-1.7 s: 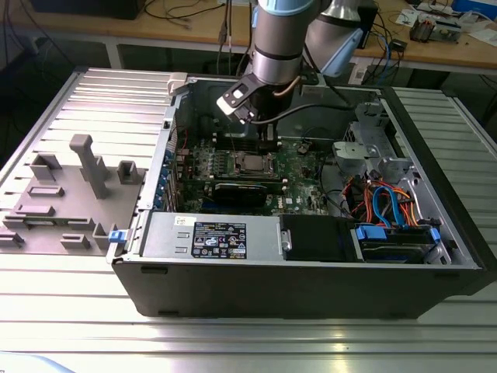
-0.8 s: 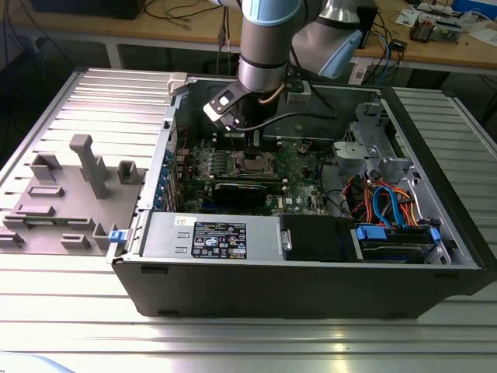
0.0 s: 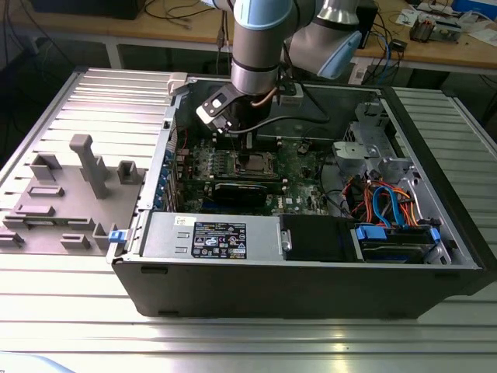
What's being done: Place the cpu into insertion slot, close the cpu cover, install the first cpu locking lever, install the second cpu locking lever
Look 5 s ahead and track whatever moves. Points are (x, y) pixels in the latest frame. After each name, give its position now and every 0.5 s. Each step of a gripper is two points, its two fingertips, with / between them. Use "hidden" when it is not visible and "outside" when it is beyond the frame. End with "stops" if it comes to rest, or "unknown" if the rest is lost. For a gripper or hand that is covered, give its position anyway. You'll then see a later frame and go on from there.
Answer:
gripper: (243, 160)/(243, 160) (242, 162)/(242, 162) (242, 160)/(242, 160) (245, 160)/(245, 160) (249, 161)/(249, 161) (250, 161)/(250, 161) stops

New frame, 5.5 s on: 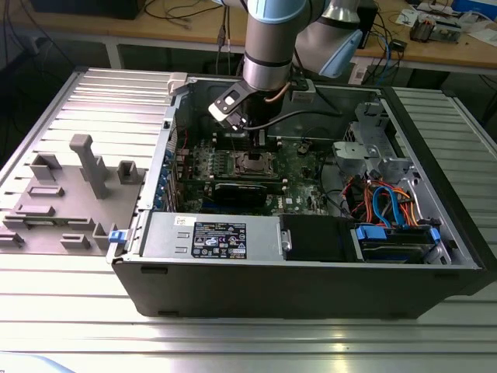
gripper: (253, 159)/(253, 158) (253, 156)/(253, 156) (254, 154)/(254, 154) (254, 150)/(254, 150) (255, 144)/(255, 143) stops

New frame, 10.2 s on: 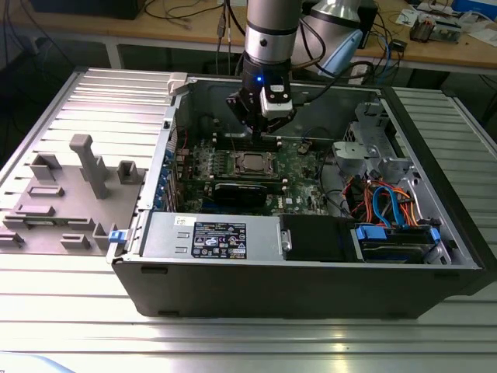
gripper: (256, 143)/(256, 143) (250, 143)/(250, 143) (245, 144)/(244, 144) (245, 144)/(244, 144) (240, 144)/(240, 144) (239, 145)/(238, 145) (235, 145)/(235, 145) (232, 144)/(232, 144) (226, 143)/(226, 143) (223, 142)/(222, 142) (221, 139)/(221, 139)

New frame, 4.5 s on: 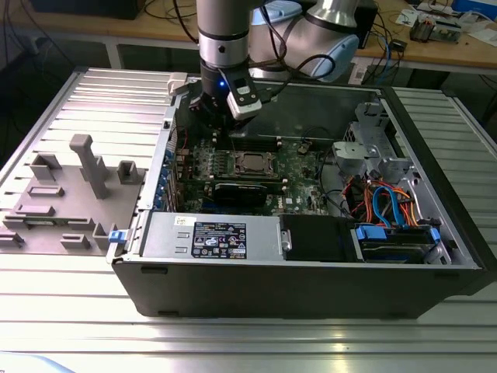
metal cpu locking lever: (232, 142) (232, 142) (232, 142) (233, 142) (233, 142) (234, 141) (235, 141) (236, 141) (251, 146) stops
gripper: (223, 142)/(222, 142) (221, 139)/(221, 139) (221, 136)/(221, 135) (221, 134)/(221, 134) (223, 134)/(222, 134) (225, 134)/(224, 134) (228, 134)/(228, 134) (231, 135)/(231, 135) (236, 135)/(235, 135) stops

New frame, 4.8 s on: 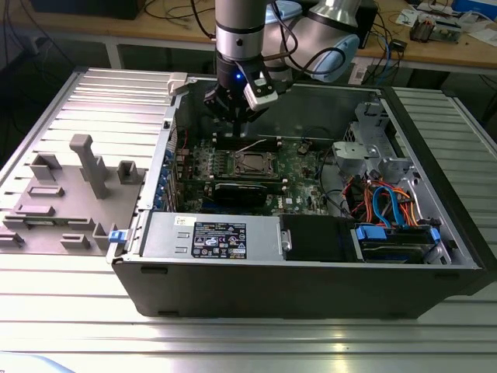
gripper: (236, 135)/(236, 135) (236, 135)/(236, 135) (237, 134)/(236, 134) (237, 134)/(236, 134) (237, 134)/(236, 134) (237, 134)/(237, 134) (238, 134)/(238, 134) (239, 136)/(239, 136) (242, 139)/(241, 139) stops

